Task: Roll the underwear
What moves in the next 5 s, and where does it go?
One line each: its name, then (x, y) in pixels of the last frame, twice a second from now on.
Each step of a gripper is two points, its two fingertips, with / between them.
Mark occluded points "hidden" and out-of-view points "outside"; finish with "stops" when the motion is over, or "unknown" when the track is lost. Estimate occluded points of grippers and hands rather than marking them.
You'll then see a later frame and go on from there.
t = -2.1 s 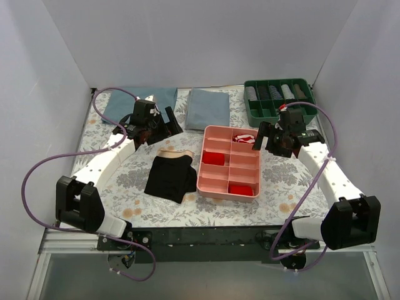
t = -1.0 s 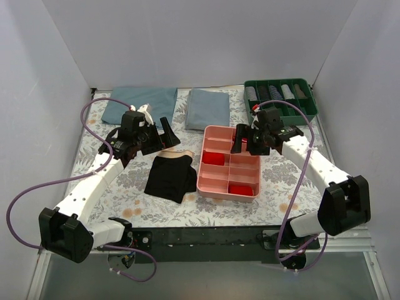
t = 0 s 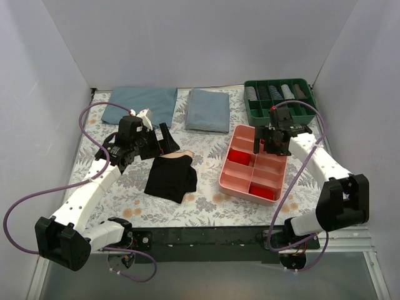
pink divided tray: (254, 164) (256, 165) (274, 166) (299, 167) (306, 167) (307, 167) (308, 167) stops
robot's left gripper: (160, 152)/(179, 147) (157, 152)/(176, 146) (155, 153)/(175, 147) (157, 152)/(176, 146) (157, 155)/(176, 148) (151, 165)/(171, 157) (147, 166)/(166, 156) (148, 165)/(166, 155) (149, 157)/(166, 147) (151, 154)/(166, 148) (155, 154)/(165, 151)
robot's right gripper: (255, 152)/(276, 154) (201, 159)/(220, 158) (219, 163)/(238, 164) (242, 164)/(262, 168) (249, 162)/(269, 167) (224, 164)/(243, 163) (235, 174)/(255, 175) (252, 177)/(272, 182) (239, 171)/(259, 173) (236, 175)/(254, 176) (232, 175)/(250, 176)

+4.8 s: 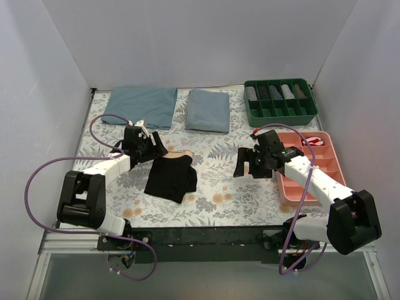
black underwear with beige waistband: (171, 175) (171, 175) (173, 171) (186, 158) (204, 156) (205, 173) (194, 173) (154, 157) (180, 166) (188, 175) (189, 175)
robot's left gripper: (154, 155)/(167, 151) (158, 153)/(163, 152) (162, 152)/(163, 151) (192, 132)/(193, 132) (210, 124)/(211, 124) (189, 145)/(190, 145) (159, 156)/(160, 156) (165, 131)/(166, 130) (207, 158)/(208, 158) (208, 190)/(215, 190) (172, 137)/(189, 133)
robot's right gripper: (234, 175)/(252, 176) (230, 174)/(248, 176) (229, 177)/(247, 178) (233, 172)/(251, 175) (241, 164)/(260, 168) (243, 167)/(262, 172) (240, 172)/(259, 176) (238, 175)/(257, 179) (250, 172)/(269, 179) (249, 173)/(268, 181) (238, 180)/(253, 188)

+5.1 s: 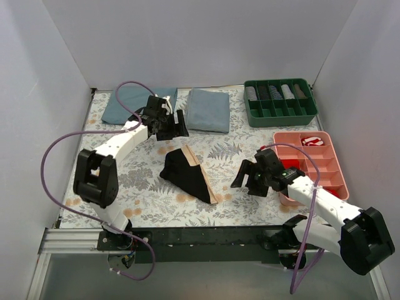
black underwear with beige waistband: (189, 174) (189, 174) (189, 174) (189, 174) (188, 174) (188, 174) (188, 174) (190, 171) (197, 157) (196, 171) (196, 181)
robot's left gripper: (173, 138)/(189, 135) (176, 144)/(188, 144) (175, 149)/(187, 151) (182, 147)/(187, 147) (185, 148)/(188, 148) (179, 144)/(189, 145) (184, 147)/(188, 148) (185, 147)/(186, 147) (174, 130)/(175, 130) (160, 154)/(161, 154) (166, 165)/(167, 165)
robot's right gripper: (232, 185)/(247, 192) (218, 195)/(230, 200) (211, 200)/(221, 205) (210, 200)/(216, 205) (212, 202)/(213, 203) (212, 201)/(212, 201) (214, 198)/(214, 198) (223, 182)/(223, 182) (238, 159)/(238, 159) (236, 158)/(236, 158) (234, 161)/(234, 161)

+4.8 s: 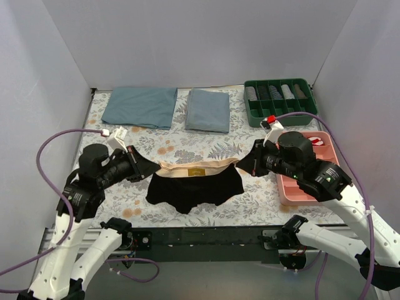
black underwear with beige waistband: (195, 184) (197, 179) (199, 174) stops
robot's left gripper: (160, 165)/(160, 165) (170, 159)/(171, 159) (167, 149)/(171, 148) (164, 139)/(176, 135) (176, 157)/(179, 156) (176, 159)/(178, 157) (172, 158)/(176, 156) (170, 141)/(179, 137) (172, 150)/(177, 148) (168, 151)/(172, 149) (167, 145)/(174, 142)
robot's right gripper: (236, 163)/(236, 163) (237, 162)/(237, 162) (232, 153)/(232, 153) (229, 140)/(235, 140) (220, 158)/(220, 158) (215, 153)/(215, 153) (218, 151)/(218, 151) (213, 141)/(213, 141) (204, 168)/(204, 168) (208, 178)/(208, 178) (207, 177)/(207, 177)

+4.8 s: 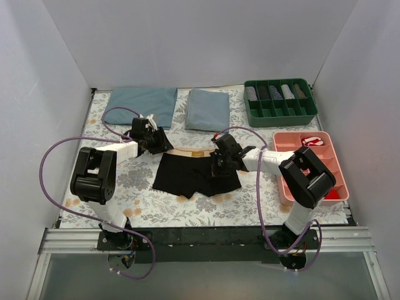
robot's left gripper: (167, 149)/(173, 147) (172, 156)/(178, 154) (171, 182)/(175, 179) (168, 182)/(173, 180) (164, 182)/(169, 180) (161, 184)/(165, 182) (159, 180)/(166, 176) (163, 167)/(180, 159) (166, 160)/(182, 152) (168, 157)/(185, 150) (183, 158)/(198, 150)
robot's right gripper: (207, 178)/(207, 178) (206, 174)/(206, 174) (209, 194)/(209, 194) (208, 192)/(208, 192) (187, 189)/(187, 189) (192, 199)/(192, 199) (193, 192)/(195, 191) (205, 178)/(224, 176) (236, 153)/(255, 160) (235, 158)/(253, 162) (239, 180)/(249, 181)

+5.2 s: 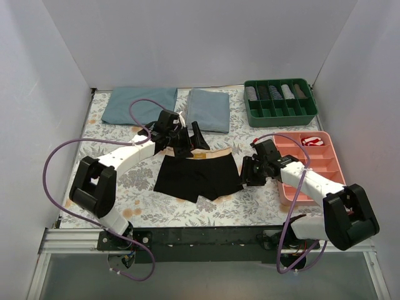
black underwear with beige waistband: (198, 174) (198, 174) (199, 175) (199, 176) (199, 176) (200, 176) (200, 176) (201, 176) (209, 173) (217, 170) (212, 169)
robot's left gripper: (193, 155)/(209, 148) (199, 151)/(216, 144) (201, 151)/(217, 145) (227, 151)/(242, 148) (230, 154)/(240, 152) (232, 154)/(240, 153) (233, 156)/(236, 156) (234, 156)/(235, 156) (237, 150)/(238, 150) (243, 140)/(244, 140) (230, 140)/(231, 139)
robot's right gripper: (238, 182)/(247, 184) (238, 185)/(243, 186) (240, 188)/(240, 188) (240, 190)/(240, 190) (241, 190)/(241, 190) (241, 190)/(241, 190) (241, 190)/(241, 190) (241, 190)/(241, 190) (252, 190)/(252, 190) (255, 177)/(255, 177) (242, 176)/(242, 176)

